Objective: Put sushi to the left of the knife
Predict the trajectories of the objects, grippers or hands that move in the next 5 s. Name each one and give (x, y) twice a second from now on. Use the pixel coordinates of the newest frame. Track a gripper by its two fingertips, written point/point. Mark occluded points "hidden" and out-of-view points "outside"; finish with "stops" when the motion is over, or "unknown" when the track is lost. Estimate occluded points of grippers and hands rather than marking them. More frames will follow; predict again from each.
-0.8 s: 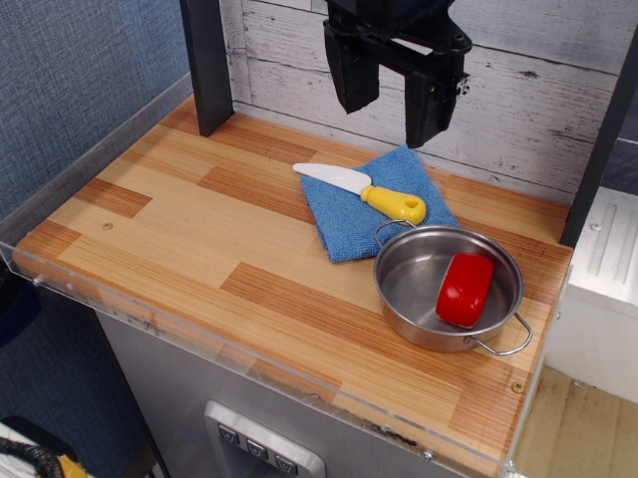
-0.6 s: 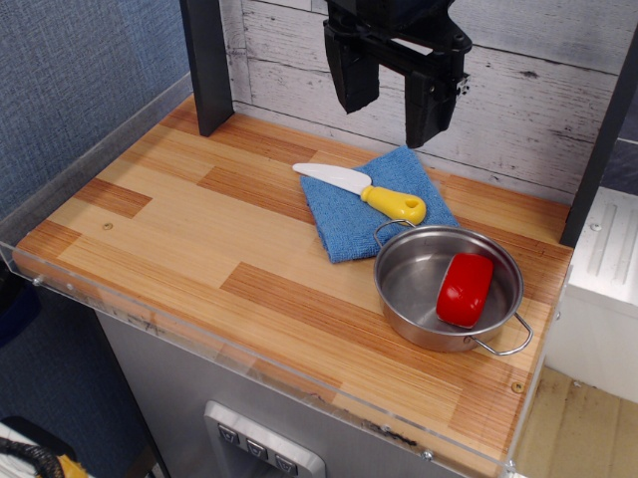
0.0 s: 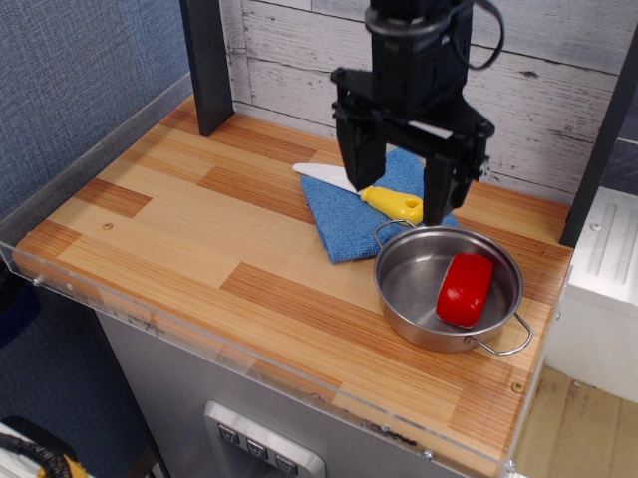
red and white sushi: (465, 290) (465, 290) (465, 290) (465, 290) (476, 292) (475, 296) (478, 282) (439, 221) (334, 168) (249, 148) (215, 150)
steel pot with two handles: (449, 288) (449, 288) (449, 288) (449, 288) (460, 292) stops
black robot gripper: (365, 187)/(435, 222) (377, 242)/(452, 282) (385, 261)/(463, 299) (417, 277)/(493, 311) (430, 291)/(502, 325) (439, 304)/(497, 330) (448, 296)/(499, 323) (411, 234)/(464, 264) (308, 180)/(361, 207) (223, 160)/(273, 183) (191, 163)/(236, 181)

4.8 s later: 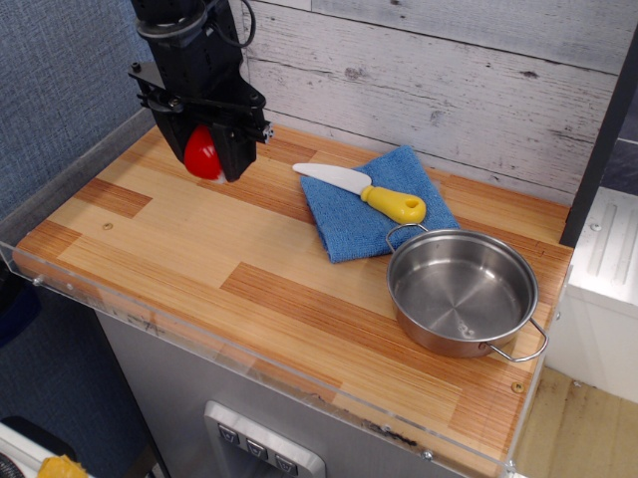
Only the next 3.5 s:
red and white sushi: (211, 148) (221, 153) (231, 157) (233, 166) (230, 174) stops
black robot gripper: (186, 161)/(232, 180) (197, 165)/(241, 182) (208, 170)/(249, 184) (209, 179)/(249, 193) (201, 188)/(246, 202) (190, 194)/(244, 206) (200, 158)/(263, 172) (213, 122)/(281, 137)

